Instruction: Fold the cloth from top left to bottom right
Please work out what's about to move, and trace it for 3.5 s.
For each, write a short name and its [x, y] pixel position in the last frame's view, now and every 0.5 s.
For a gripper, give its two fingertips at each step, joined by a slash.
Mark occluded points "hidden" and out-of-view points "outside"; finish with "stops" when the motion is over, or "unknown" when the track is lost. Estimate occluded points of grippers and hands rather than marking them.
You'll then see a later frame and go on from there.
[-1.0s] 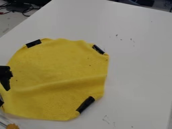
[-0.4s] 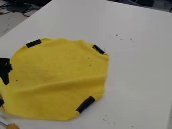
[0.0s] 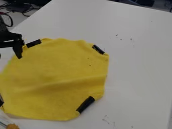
yellow cloth with black tape: [53, 78] [53, 78] [53, 78] [53, 78] [53, 77] [53, 76] [53, 77] [57, 84]
black robot gripper: [20, 58]/[0, 58] [31, 44]/[15, 43] [35, 42]/[20, 40] [36, 48]/[22, 46] [34, 49]/[26, 46] [31, 45]/[25, 42] [32, 50]/[26, 48] [39, 74]/[33, 71]

